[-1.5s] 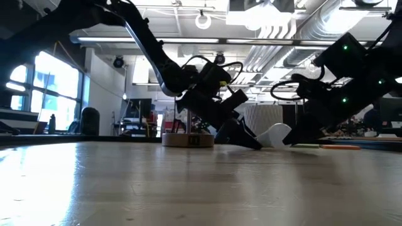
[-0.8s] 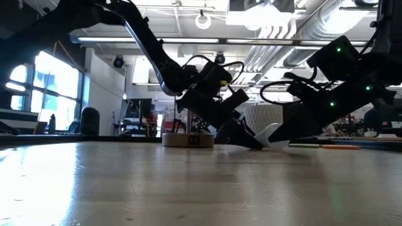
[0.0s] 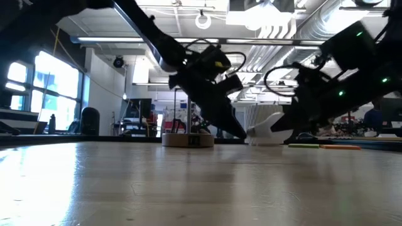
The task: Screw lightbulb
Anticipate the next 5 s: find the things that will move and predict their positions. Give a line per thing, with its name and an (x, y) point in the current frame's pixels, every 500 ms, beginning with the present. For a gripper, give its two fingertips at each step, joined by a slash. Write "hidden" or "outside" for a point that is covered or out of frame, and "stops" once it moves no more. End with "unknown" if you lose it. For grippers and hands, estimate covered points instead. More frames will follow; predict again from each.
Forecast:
white light bulb: (271, 129) (257, 81) (242, 33) (239, 47) (234, 31) (225, 4) (231, 21) (228, 36) (264, 28) (318, 19) (325, 14)
lamp with round wooden base: (188, 114) (188, 114) (188, 114) (188, 114) (193, 109) (186, 108) (179, 110) (188, 112) (224, 126) stops
robot's left gripper: (244, 137)/(243, 139) (211, 108)/(211, 113) (176, 87)/(181, 86) (191, 89)/(196, 88) (199, 76)/(202, 76) (197, 78)/(198, 86) (195, 84)/(195, 92) (196, 88)/(197, 93) (201, 90)/(201, 90) (237, 102)/(237, 107) (246, 126)/(245, 134)
robot's right gripper: (271, 129)/(279, 132) (270, 75)/(278, 81) (242, 35)/(252, 40) (238, 49)/(249, 54) (232, 29)/(244, 38) outside (233, 32)/(237, 26) (232, 41)/(235, 34) (270, 34)/(274, 28) (321, 24)/(327, 25) (331, 19)/(336, 22)

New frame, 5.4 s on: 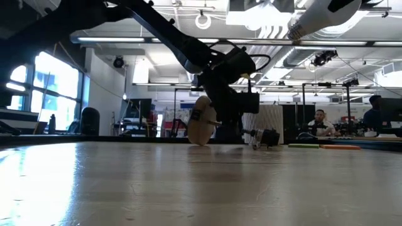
white light bulb: (326, 10) (326, 9) (337, 8) (279, 8) (252, 12) (247, 18) (242, 24) (242, 31) (242, 38) (241, 26) (240, 14)
lamp with round wooden base: (225, 126) (231, 124) (217, 96) (190, 103) (177, 102) (174, 101) (174, 101) (174, 102) (175, 103) (176, 99) (177, 95)
robot's left gripper: (240, 134)/(239, 142) (247, 133)/(247, 134) (239, 88)/(239, 89) (209, 91)/(209, 93) (198, 90)/(198, 91) (198, 86)/(197, 87) (200, 85)/(200, 86) (203, 87)/(203, 89) (202, 88)/(202, 89) (203, 81)/(203, 82) (205, 77)/(205, 78)
robot's right gripper: (332, 10)/(335, 16) (333, 8)/(337, 15) (346, 9)/(348, 17) (273, 6)/(279, 12) (254, 13)/(260, 16) (243, 19)/(249, 24) (243, 29)/(246, 30) (240, 39)/(247, 41) (236, 38)/(252, 49) (235, 32)/(253, 43) (233, 12)/(247, 23)

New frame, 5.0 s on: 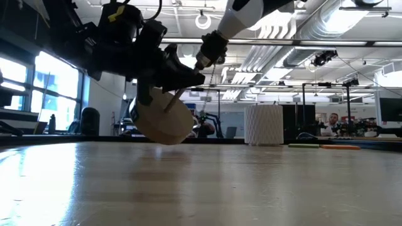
white light bulb: (240, 14) (234, 18) (235, 16) (236, 15) (235, 14) (231, 8) (229, 3) (229, 3) (226, 1) (216, 1) (210, 3)
lamp with round wooden base: (177, 95) (171, 99) (170, 98) (169, 92) (169, 90) (171, 82) (171, 77) (171, 78) (172, 79) (177, 80) (180, 89)
robot's left gripper: (205, 77)/(205, 78) (209, 68)/(208, 73) (211, 63)/(210, 68) (211, 65)/(210, 68) (211, 62)/(211, 66) (211, 57)/(211, 61) (210, 49)/(211, 52) (211, 51)/(212, 55) (213, 54)/(213, 57) (215, 52)/(215, 54) (213, 61)/(213, 63)
robot's right gripper: (233, 12)/(247, 23) (228, 15)/(242, 26) (229, 14)/(243, 26) (227, 14)/(244, 29) (223, 13)/(243, 28) (218, 7)/(239, 25) (216, 0)/(236, 19) (216, 1)/(236, 20) outside/(235, 21) outside/(232, 19) outside

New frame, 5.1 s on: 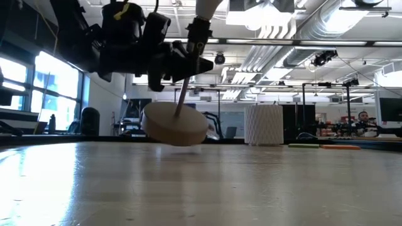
white light bulb: (209, 3) (212, 4) (206, 4) (200, 4) stops
lamp with round wooden base: (181, 92) (179, 95) (173, 95) (168, 95) (169, 94) (168, 92) (162, 87) (176, 95) (180, 98) (181, 97) (183, 96)
robot's left gripper: (213, 64)/(213, 65) (212, 72)/(212, 73) (209, 85)/(209, 85) (209, 85)/(209, 85) (209, 85)/(209, 85) (205, 82)/(205, 82) (198, 72)/(198, 72) (205, 73)/(207, 75) (203, 76)/(204, 80) (194, 58)/(193, 58) (196, 48)/(196, 47)
robot's right gripper: outside outside outside outside outside outside outside/(210, 4) outside/(207, 5) outside/(208, 7) outside/(206, 4) outside/(204, 3)

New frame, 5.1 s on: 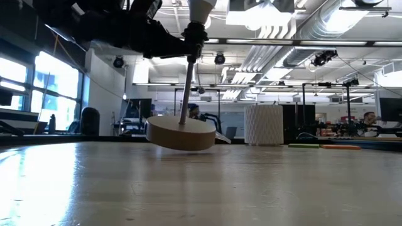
lamp with round wooden base: (185, 95) (187, 92) (193, 89) (199, 88) (199, 92) (199, 94) (201, 93) (201, 91) (200, 90) (202, 94) (201, 95)
robot's left gripper: (196, 48)/(196, 47) (196, 45)/(197, 46) (200, 46)/(202, 45) (202, 46)/(205, 44) (203, 49)/(206, 47) (204, 54)/(206, 51) (205, 52)/(206, 49) (207, 46)/(206, 42) (206, 44)/(205, 39) (206, 44)/(204, 39) (205, 52)/(206, 48)
robot's right gripper: outside/(203, 3) outside/(204, 2) outside/(208, 2) outside/(208, 3) outside outside outside/(249, 2) outside outside outside outside/(202, 7)

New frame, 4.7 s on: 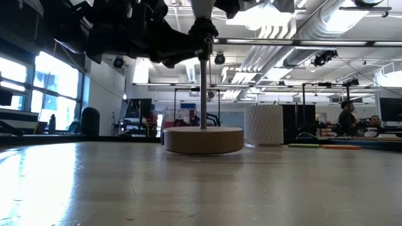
white light bulb: (202, 2) (208, 4) (207, 3) (207, 2) (208, 1) hidden hidden (207, 0) (211, 0) (205, 0) (209, 1)
lamp with round wooden base: (203, 95) (199, 95) (200, 92) (200, 91) (201, 90) (194, 87) (191, 85) (199, 84) (197, 82) (205, 83) (202, 89)
robot's left gripper: (206, 47)/(204, 42) (205, 50)/(206, 46) (204, 48)/(206, 45) (204, 50)/(206, 46) (207, 43)/(206, 38) (202, 26)/(195, 20) (202, 26)/(195, 19) (206, 34)/(203, 29) (205, 34)/(207, 30) stops
robot's right gripper: outside outside/(209, 10) outside/(208, 8) outside/(206, 4) outside outside outside outside outside outside outside

